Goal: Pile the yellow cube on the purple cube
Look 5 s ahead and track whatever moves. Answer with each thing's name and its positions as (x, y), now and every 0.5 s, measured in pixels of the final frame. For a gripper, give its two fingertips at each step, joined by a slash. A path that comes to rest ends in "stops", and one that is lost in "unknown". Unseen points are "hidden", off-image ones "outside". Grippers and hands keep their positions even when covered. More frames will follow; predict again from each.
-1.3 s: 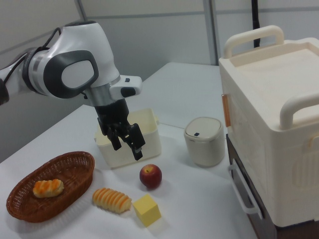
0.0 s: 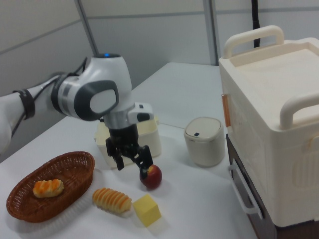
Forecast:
yellow cube: (147, 210) (147, 210) (147, 210) (148, 211) (171, 223) hidden hidden hidden hidden hidden hidden
gripper: (145, 178)/(123, 170) (147, 200)/(128, 190) (152, 211)/(136, 199) (151, 211)/(140, 204) (168, 219)/(155, 211) outside outside outside outside outside outside

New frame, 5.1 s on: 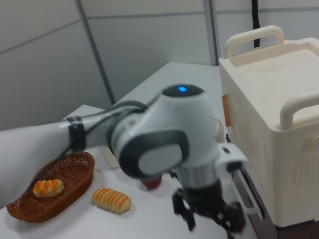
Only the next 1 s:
gripper: outside/(196, 231) (172, 183)/(148, 174) (145, 163)/(125, 155)

